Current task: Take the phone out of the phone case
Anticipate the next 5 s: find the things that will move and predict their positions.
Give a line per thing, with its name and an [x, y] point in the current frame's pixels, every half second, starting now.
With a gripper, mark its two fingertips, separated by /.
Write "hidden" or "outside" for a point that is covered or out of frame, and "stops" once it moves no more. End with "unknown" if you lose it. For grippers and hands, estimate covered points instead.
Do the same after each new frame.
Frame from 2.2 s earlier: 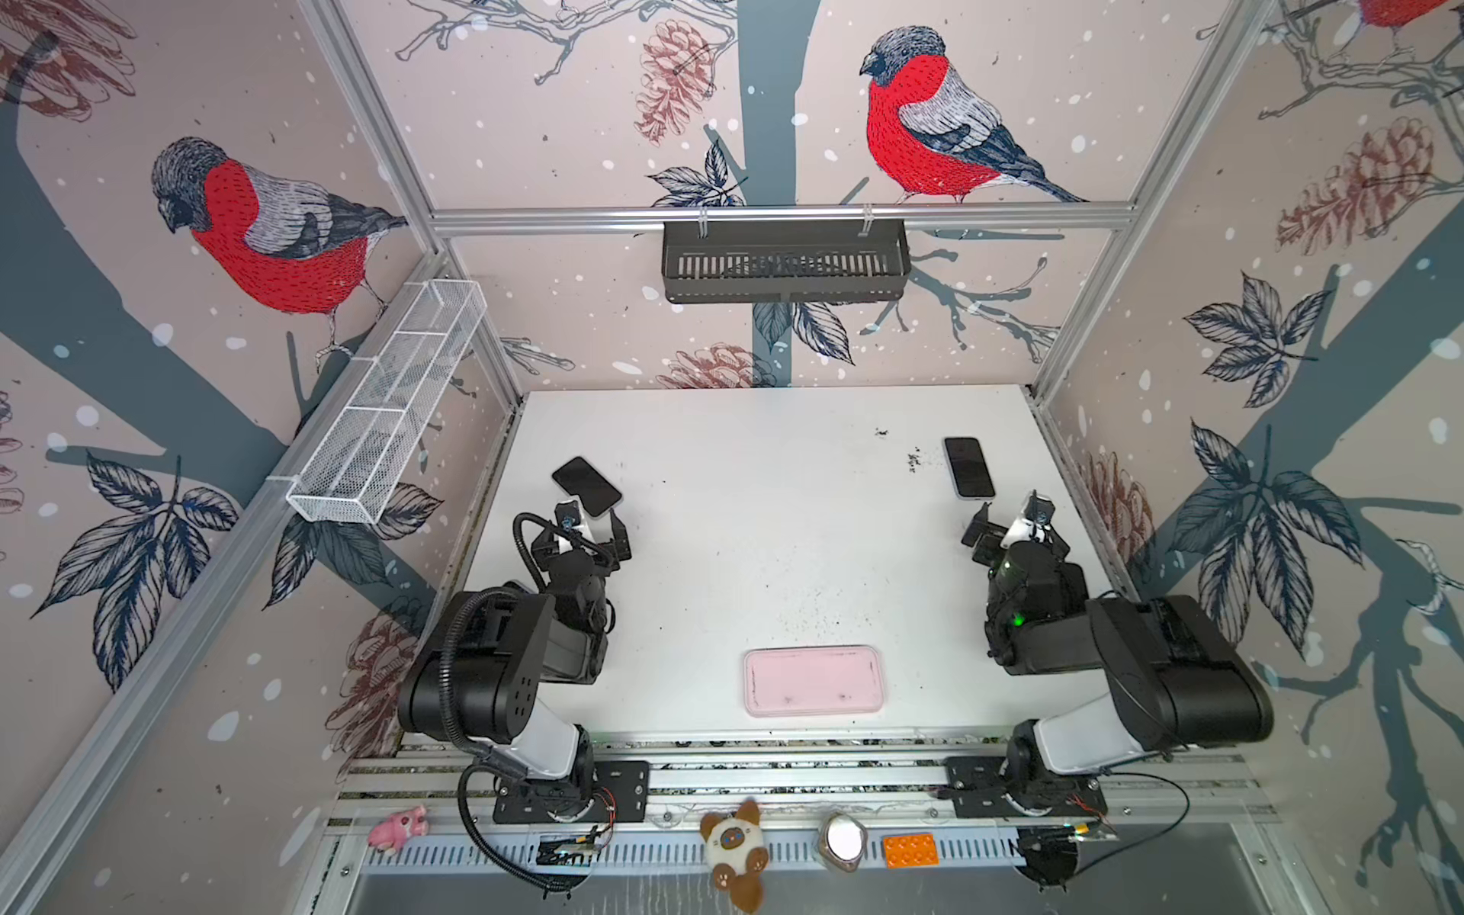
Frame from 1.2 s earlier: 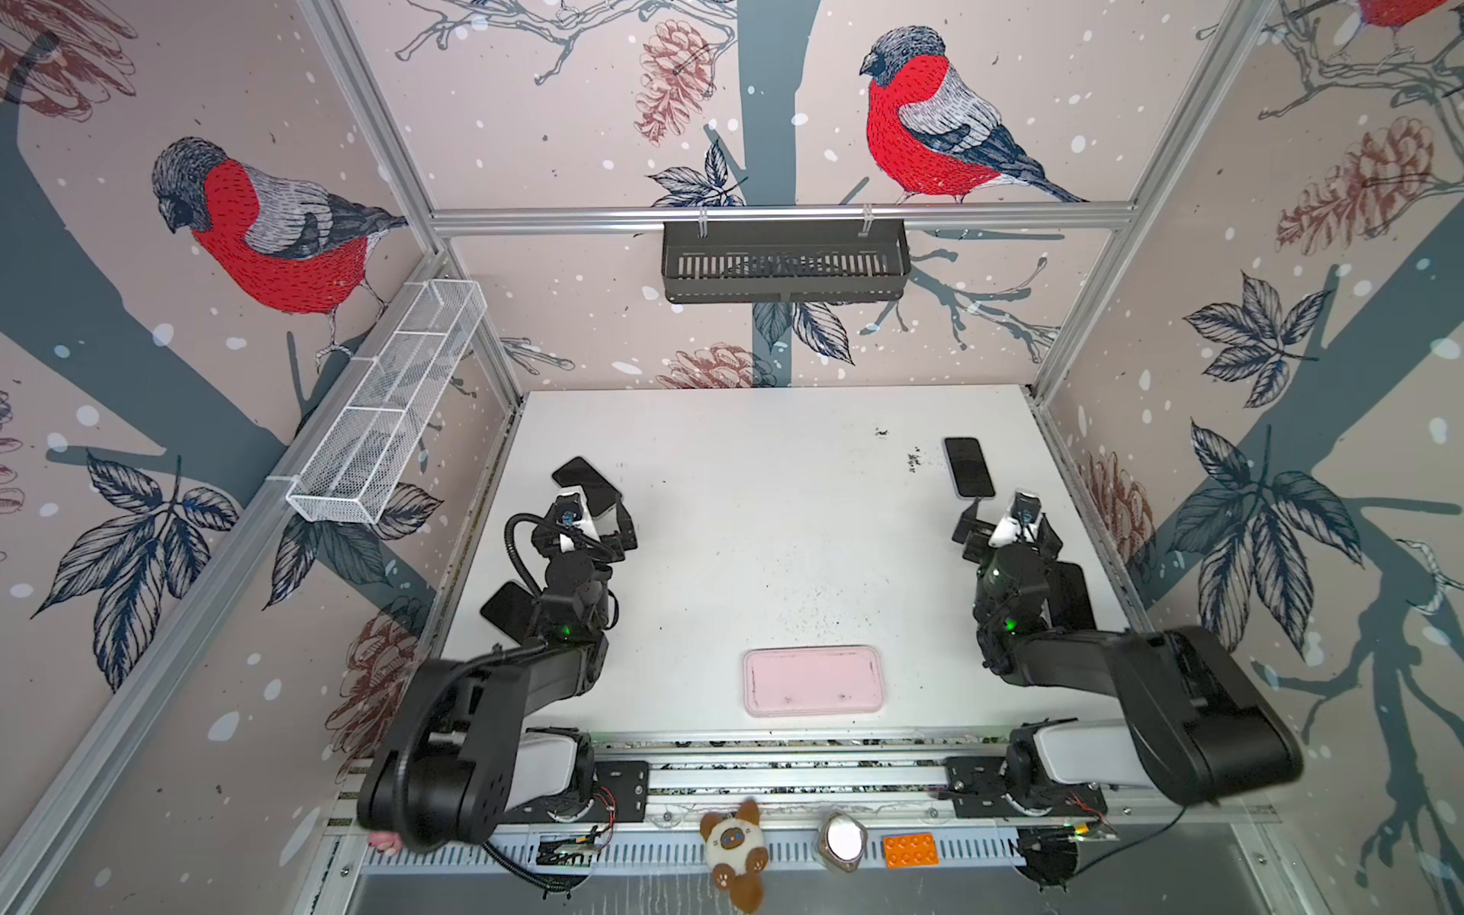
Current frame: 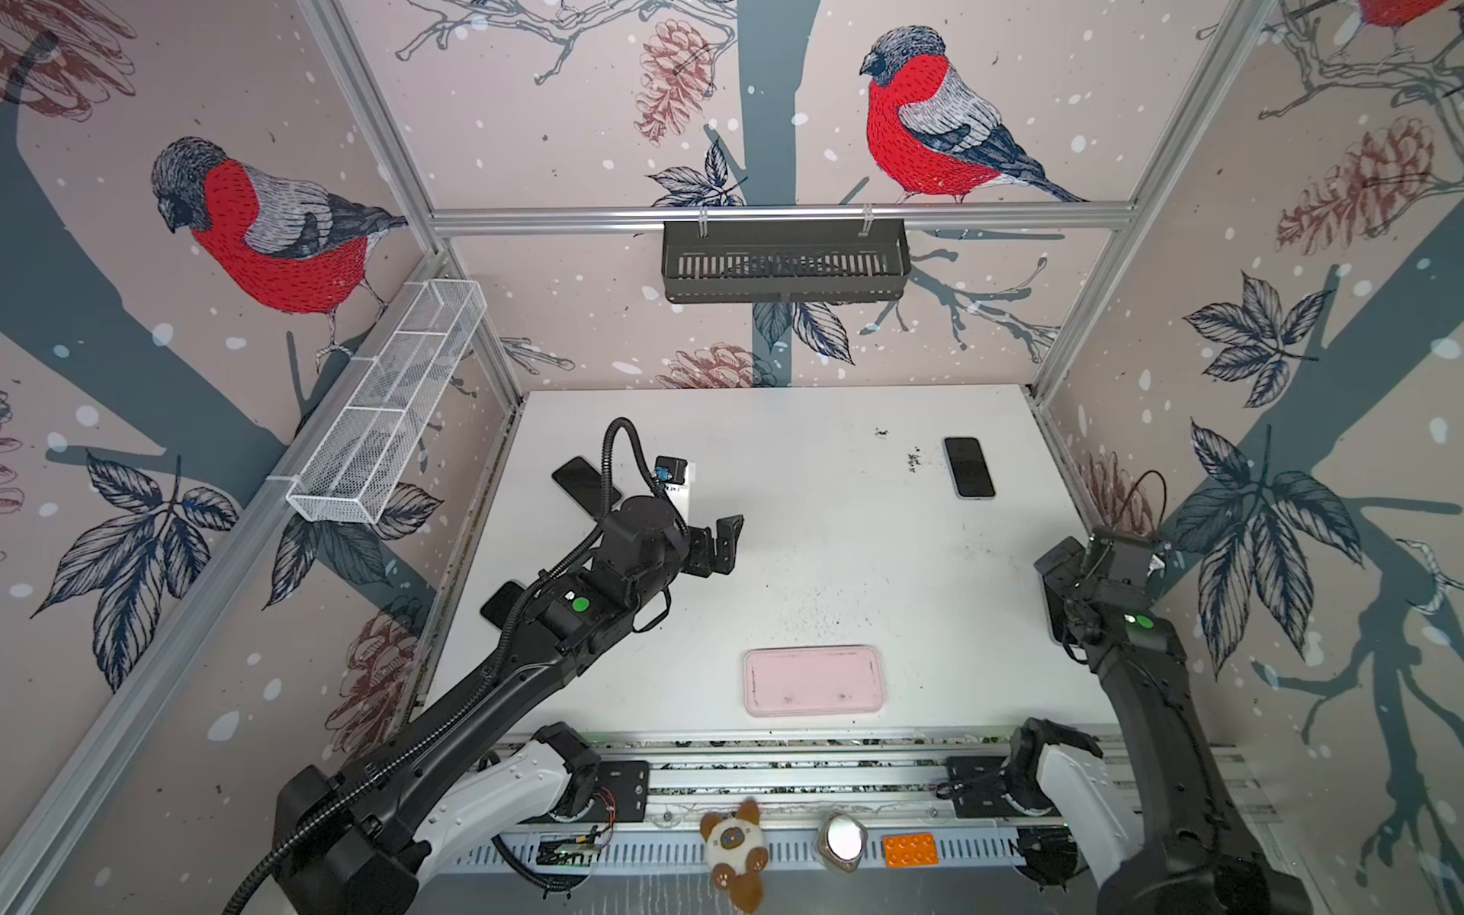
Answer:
black smartphone: [1068, 602] [1068, 602] [1068, 602] [1068, 602] [1068, 602] [1068, 602] [1059, 596] [1051, 593] [1044, 589] [1036, 584] [1011, 578]
light blue phone case: [1068, 602] [1068, 602] [1068, 602] [1068, 602] [1068, 602] [1068, 602] [1059, 596] [1051, 593] [1044, 589] [1036, 584] [1011, 578]
robot's right gripper: [1065, 555]/[1112, 605] [1092, 584]/[1124, 641] [1077, 582]/[1108, 636] [1039, 573]/[1078, 620] [1082, 586]/[1119, 640] [1068, 586]/[1104, 637] [1030, 573]/[1073, 616] [1019, 578]/[1067, 616] [1028, 567]/[1075, 606] [1020, 567]/[1060, 597] [982, 557]/[1019, 578]

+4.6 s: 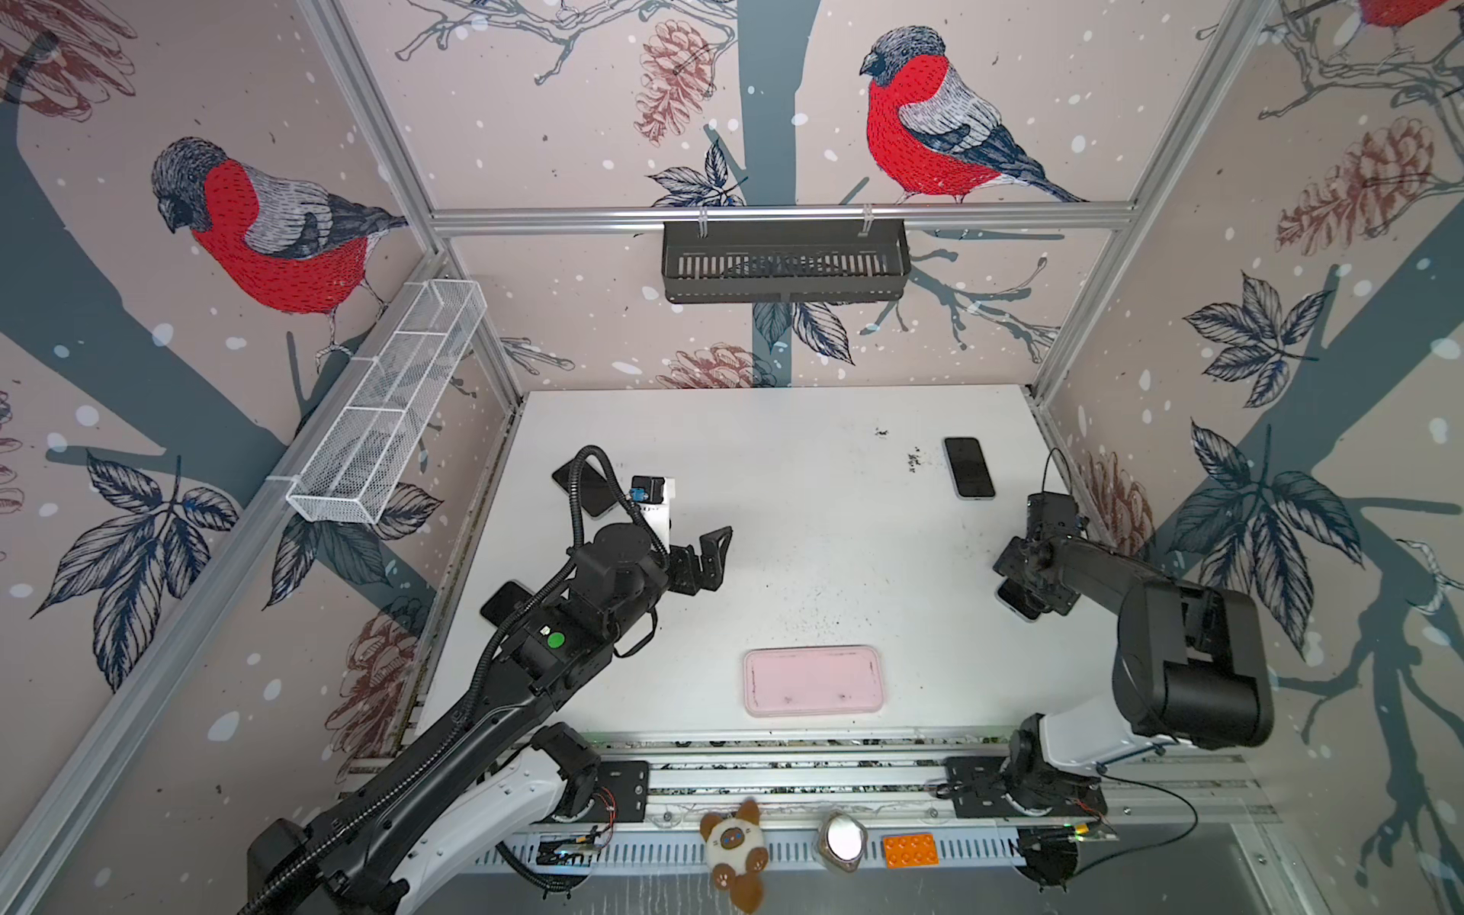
black smartphone: [1034, 583] [1005, 577] [976, 571] [924, 560] [859, 561] [814, 566] [811, 570] [810, 572] [788, 530] [784, 499] [774, 505]
light blue phone case: [1034, 583] [1005, 577] [976, 571] [924, 560] [859, 561] [814, 566] [811, 570] [810, 572] [788, 530] [784, 499] [774, 505]
robot's left gripper: [672, 522]/[729, 531] [673, 522]/[730, 531] [675, 524]/[733, 533] [707, 540]/[758, 549] [754, 548]/[792, 552] [769, 554]/[799, 550] [782, 550]/[794, 545] [788, 549]/[791, 548] [758, 514]/[761, 512] [755, 477]/[755, 476] [739, 500]/[739, 498]
robot's right gripper: [1013, 566]/[1052, 593] [978, 557]/[1015, 577] [955, 562]/[993, 578] [910, 552]/[948, 561] [827, 557]/[862, 551] [795, 573]/[828, 559] [790, 578]/[822, 562] [789, 581]/[821, 564] [809, 550]/[853, 530] [865, 531]/[882, 528] [840, 562]/[840, 554]

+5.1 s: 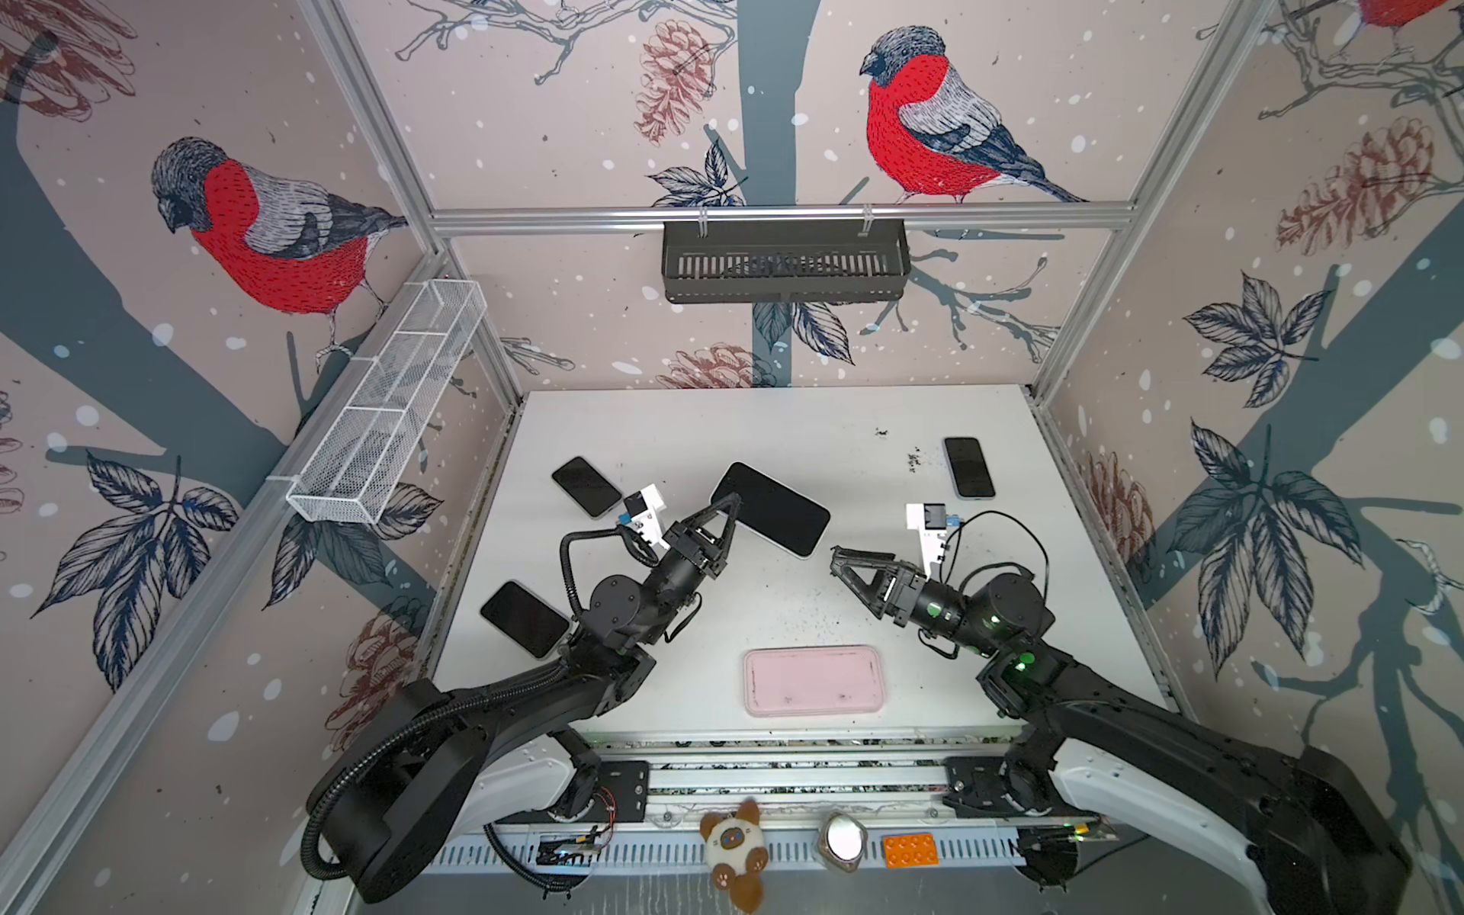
black smartphone: [771, 508] [780, 512] [780, 515] [783, 519] [789, 519] [795, 522] [801, 524] stops
light blue phone case: [771, 508] [780, 512] [780, 515] [783, 519] [789, 519] [795, 522] [801, 524] stops
robot's left gripper: [738, 498]/[737, 496] [746, 502]/[745, 500] [747, 504]/[746, 503] [749, 507]/[748, 506] [756, 507]/[755, 505] [770, 501]/[770, 498] stops
robot's right gripper: [837, 564]/[836, 556] [824, 567]/[822, 560] [815, 566]/[814, 561] [812, 565]/[811, 563] [815, 572]/[815, 571] [812, 583]/[813, 580] [824, 585]/[832, 574] [875, 563]/[889, 549] [865, 567]/[865, 559] [853, 570]/[852, 564] [854, 564]/[854, 564]

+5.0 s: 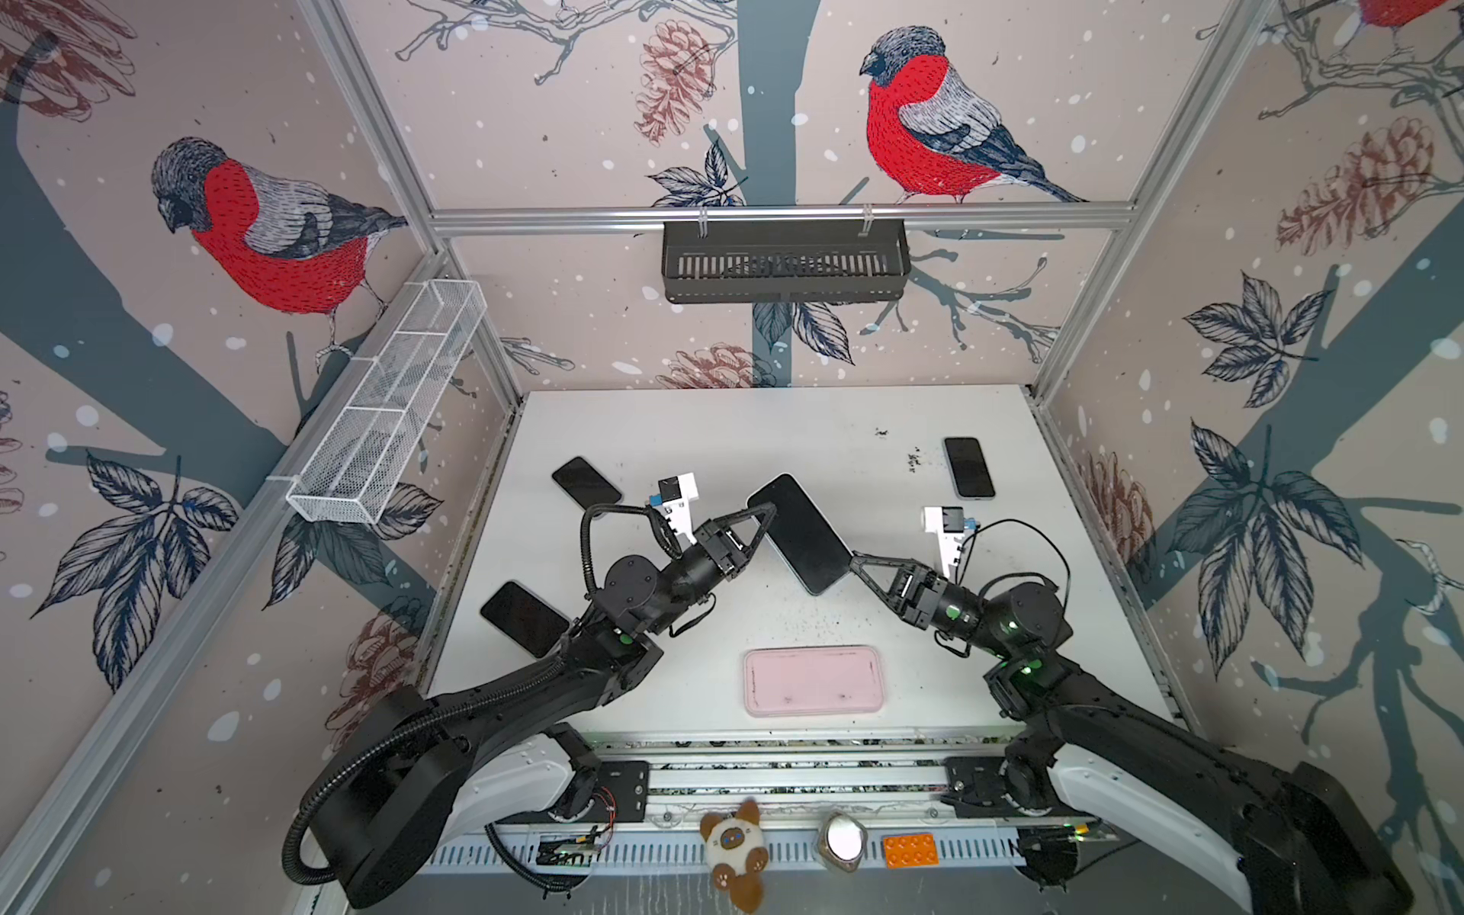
black smartphone: [801, 533] [803, 534] [805, 535] [811, 511] [818, 484] [822, 478] [836, 474] [860, 485] stops
light blue phone case: [801, 533] [803, 534] [805, 535] [811, 511] [818, 484] [822, 478] [836, 474] [860, 487] stops
robot's left gripper: [773, 508]/[773, 506] [772, 507]/[772, 506] [773, 511]/[773, 510] [776, 493]/[775, 493] [783, 474]/[781, 474] [788, 471]/[786, 472] [810, 448]/[810, 447] [828, 465]/[830, 463] [828, 470]/[830, 468] stops
robot's right gripper: [854, 564]/[854, 564] [859, 560]/[858, 560] [865, 560]/[864, 560] [879, 527]/[877, 527] [893, 495]/[890, 495] [903, 476]/[892, 478] [933, 511]/[922, 512] [914, 547]/[902, 546] stops

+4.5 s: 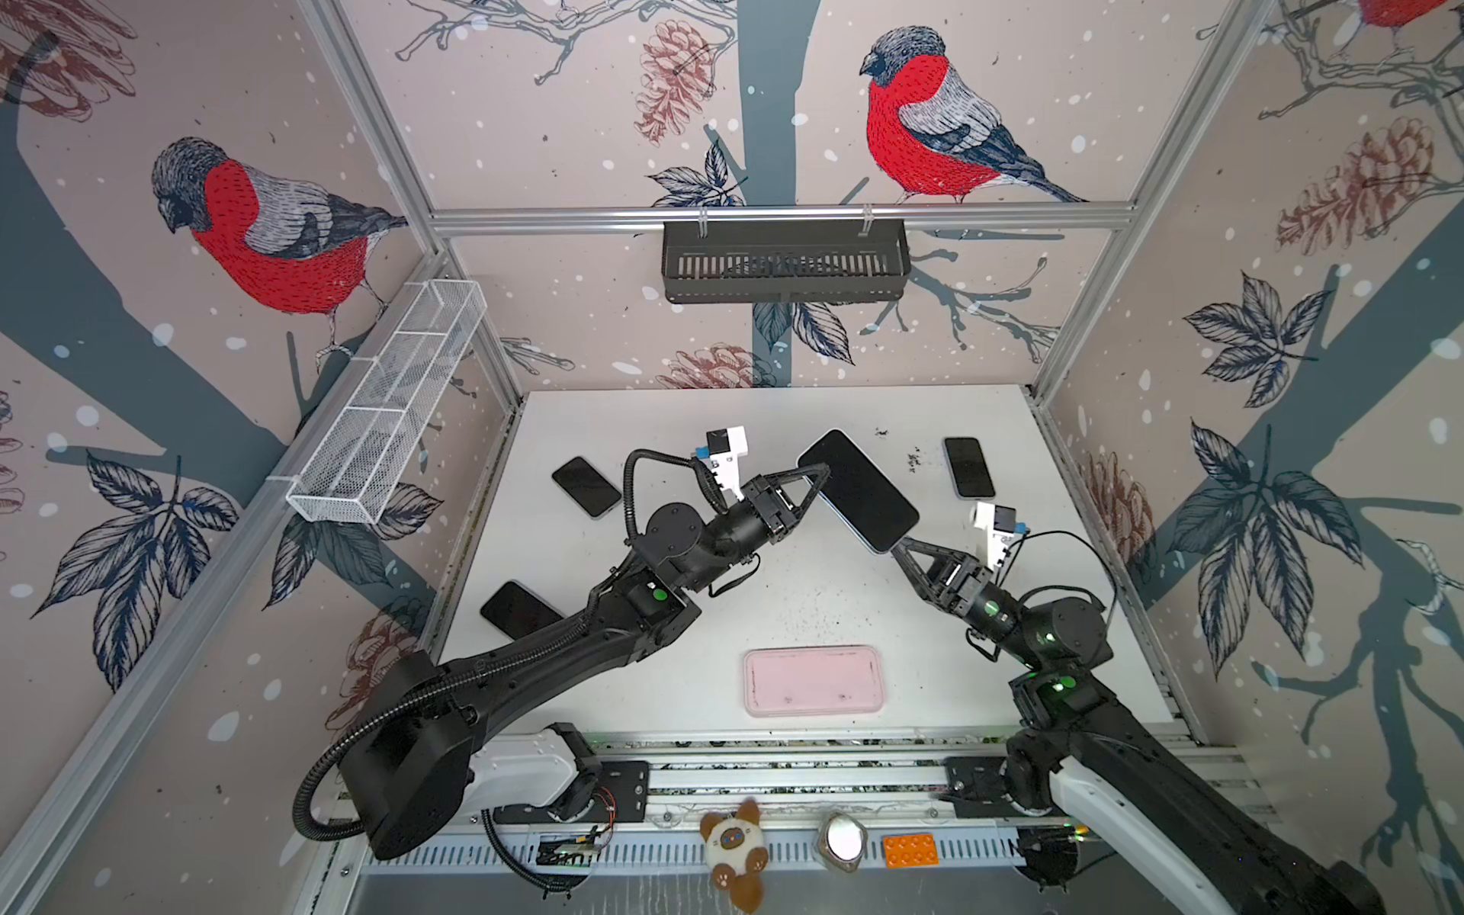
black smartphone: [860, 490] [858, 492] [857, 495] [854, 495] [851, 490] [848, 485] [850, 490] [860, 507] [862, 517] [859, 530] [856, 544]
light blue phone case: [860, 492] [858, 494] [857, 497] [854, 497] [851, 492] [848, 488] [850, 492] [860, 509] [862, 520] [859, 532] [856, 544]
robot's left gripper: [826, 470]/[828, 468] [826, 476]/[826, 474] [825, 478]/[826, 476] [823, 476]/[824, 474] [821, 472]/[822, 470] [818, 471]/[820, 469] [817, 471]/[818, 470] [819, 475]/[820, 473] [833, 496]/[835, 495] [837, 504]/[839, 503] [828, 517]/[843, 505]

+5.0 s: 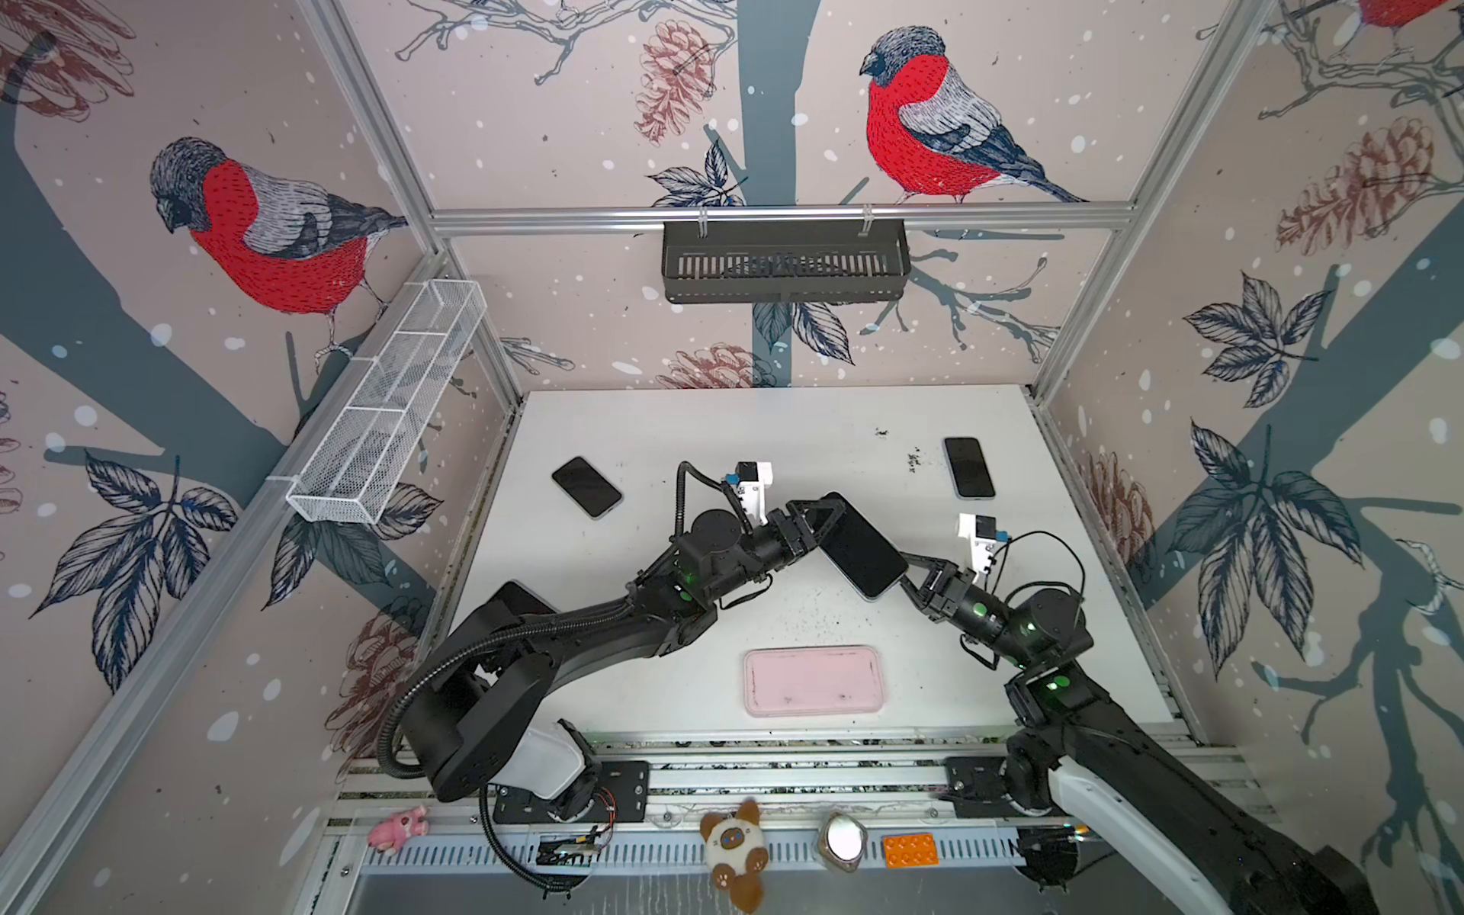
black smartphone: [856, 544] [860, 549] [864, 553] [867, 556] [869, 560] [866, 569] [861, 575] [847, 560] [817, 556] [807, 571] [802, 573]
light blue phone case: [856, 544] [860, 549] [864, 553] [867, 556] [869, 558] hidden hidden hidden [874, 576] [872, 573] [863, 571]
robot's left gripper: [828, 517]/[843, 505] [791, 513]/[822, 495] [854, 526]/[916, 549] [875, 558]/[915, 587] [872, 563]/[903, 586] [863, 559]/[887, 576] [869, 574]/[874, 578] [859, 550]/[864, 554] [821, 549]/[825, 553] [807, 563]/[809, 567] [810, 572]/[811, 577]
robot's right gripper: [888, 557]/[888, 557] [889, 558]/[889, 559] [893, 562]/[893, 563] [893, 563]/[893, 565] [892, 566]/[892, 567] [888, 569]/[888, 570] [886, 571]/[886, 572] [888, 582]/[888, 583] [900, 583]/[900, 584] [899, 588]/[899, 590] [884, 573]/[884, 575]

